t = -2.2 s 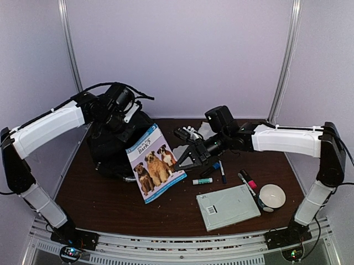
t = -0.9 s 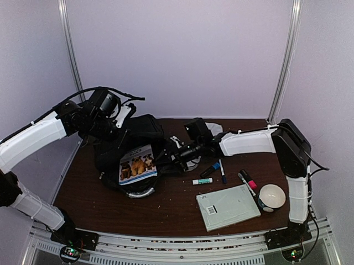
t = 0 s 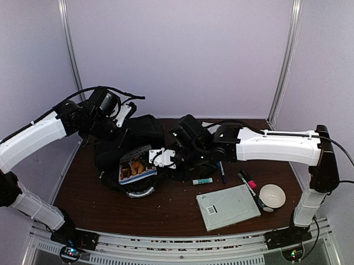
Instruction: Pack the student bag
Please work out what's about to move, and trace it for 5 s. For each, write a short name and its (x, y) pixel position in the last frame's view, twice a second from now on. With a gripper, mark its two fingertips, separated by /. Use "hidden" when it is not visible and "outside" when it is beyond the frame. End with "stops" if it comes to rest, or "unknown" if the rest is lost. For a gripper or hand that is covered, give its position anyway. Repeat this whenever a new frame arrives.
dog picture book: (137, 164) (137, 164) (136, 165) (132, 158) hidden (136, 158) hidden hidden hidden hidden hidden
pale grey notebook: (228, 207) (228, 207) (228, 207) (228, 207) (228, 207) (228, 207) (228, 207) (228, 207) (220, 206) (198, 203) (190, 201)
left gripper: (119, 148)/(117, 146) (119, 148)/(117, 146) (118, 148)/(116, 146) (117, 150)/(115, 148) (117, 152)/(115, 151) (122, 157)/(119, 155) (123, 172)/(119, 170) (133, 174)/(125, 173) (143, 174)/(136, 173) (147, 175)/(139, 174) (149, 187)/(141, 186)
right gripper: (170, 177)/(173, 174) (152, 183)/(155, 181) (148, 184)/(151, 182) (141, 179)/(143, 177) (138, 181)/(141, 179) (154, 192)/(157, 190) (209, 209)/(212, 206) (247, 217)/(249, 214) (244, 217)/(246, 215) (222, 215)/(224, 213) (220, 207)/(222, 205)

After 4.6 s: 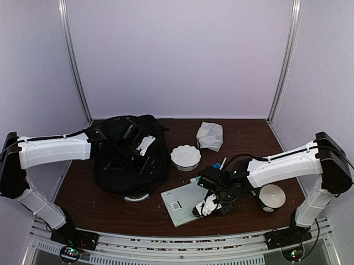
pale grey notebook: (192, 202) (189, 201) (189, 201) (189, 201) (189, 201) (190, 200) (190, 200) (190, 200) (191, 200) (177, 198) (169, 199)
white and green glue stick: (199, 178) (199, 176) (198, 175) (197, 174) (194, 172) (190, 170) (190, 170) (190, 170) (190, 170) hidden hidden
left gripper: (148, 176)/(140, 174) (150, 191)/(142, 189) (164, 191)/(155, 190) (178, 192)/(168, 191) (181, 198)/(170, 196) (176, 204)/(166, 202) (179, 199)/(170, 199) (181, 202)/(174, 201) (184, 203)/(177, 201) (172, 198)/(165, 198) (163, 204)/(155, 205)
right gripper: (216, 215)/(218, 213) (221, 205)/(223, 203) (220, 204)/(222, 201) (220, 202)/(222, 199) (219, 194)/(220, 190) (218, 185)/(218, 180) (216, 195)/(217, 187) (210, 199)/(214, 194) (204, 197)/(211, 199) (190, 196)/(198, 198) (181, 196)/(190, 197)

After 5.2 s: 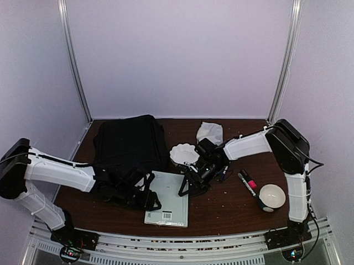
pale grey notebook: (168, 199) (170, 196) (172, 195) (161, 183) (159, 142) (164, 115) (166, 103) (167, 102) (168, 103) (174, 108) (188, 118)
left gripper: (161, 208)/(153, 209) (160, 200)/(157, 202) (165, 197)/(162, 199) (155, 184)/(152, 186) (152, 145)/(150, 146) (154, 119)/(152, 119) (155, 107)/(153, 107) (155, 106)/(153, 106) (156, 107)/(154, 107) (154, 119)/(151, 121) (143, 153)/(136, 155)
right gripper: (179, 195)/(188, 196) (179, 195)/(189, 196) (179, 194)/(189, 196) (191, 175)/(201, 174) (198, 146)/(203, 149) (191, 126)/(198, 135) (185, 123)/(190, 130) (185, 123)/(188, 128) (186, 122)/(189, 125) (191, 124)/(193, 126) (204, 132)/(206, 133)

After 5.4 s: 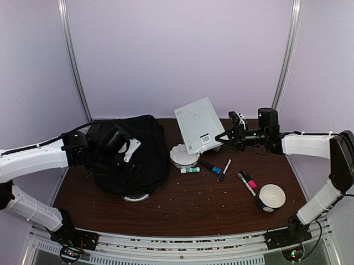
pale grey notebook: (200, 126) (203, 138) (203, 141) (203, 152) (190, 157) (170, 156) (150, 156) (141, 158) (139, 161) (138, 164) (139, 168)
left gripper: (135, 181)/(124, 183) (139, 193)/(130, 196) (137, 193)/(133, 194) (139, 180)/(136, 180) (137, 167)/(134, 167) (131, 159)/(128, 158) (125, 151)/(123, 150) (122, 149)/(120, 148) (122, 152)/(119, 151) (120, 153)/(118, 152) (118, 154)/(116, 153)
right gripper: (215, 138)/(217, 139) (220, 149)/(222, 150) (221, 152)/(223, 153) (221, 160)/(223, 161) (207, 163)/(209, 164) (186, 160)/(188, 161) (164, 157)/(166, 158) (152, 157)/(154, 158) (147, 160)/(149, 161) (147, 160)/(151, 163) (160, 164)/(166, 168)

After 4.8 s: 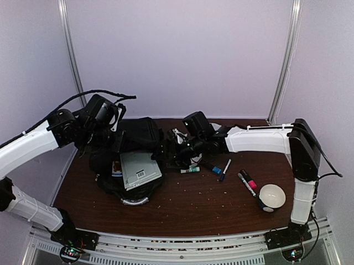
pale grey notebook: (139, 167) (139, 169) (139, 169) (140, 169) (133, 164) (131, 157) (131, 157) (132, 157) (133, 156) hidden hidden
left gripper: (118, 153)/(116, 152) (118, 155)/(116, 153) (119, 155)/(117, 153) (119, 155)/(117, 154) (119, 156)/(117, 155) (119, 156)/(117, 155) (122, 160)/(119, 158) (125, 164)/(123, 163) (134, 176)/(130, 175) (142, 182)/(134, 183) (140, 177)/(131, 177)
right gripper: (152, 158)/(158, 163) (172, 174)/(179, 176) (169, 189)/(172, 188) (164, 191)/(167, 189) (152, 188)/(155, 187) (147, 185)/(149, 183) (169, 174)/(175, 174) (202, 159)/(212, 162) (211, 143)/(220, 146) (210, 142)/(218, 145) (212, 137)/(216, 139)

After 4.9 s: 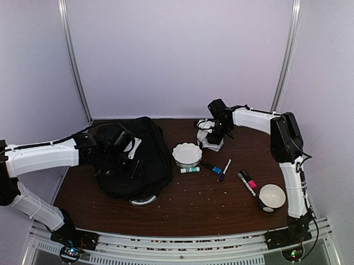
white zippered pouch: (210, 136) (218, 125) (212, 145) (203, 170) (189, 197) (191, 200) stops
left gripper: (140, 177)/(132, 178) (138, 175)/(131, 175) (147, 162)/(140, 165) (154, 153)/(147, 158) (153, 168)/(145, 174) (162, 190)/(154, 192) (156, 203)/(149, 205) (161, 213)/(157, 214) (164, 206)/(161, 208) (168, 200)/(165, 202) (170, 198)/(168, 200)
right gripper: (209, 142)/(214, 144) (222, 117)/(225, 120) (218, 132)/(220, 134) (211, 153)/(214, 154) (208, 182)/(211, 183) (220, 185)/(225, 185) (225, 210)/(230, 207) (220, 212)/(223, 210) (217, 203)/(219, 205) (219, 194)/(222, 196) (218, 194)/(221, 196)

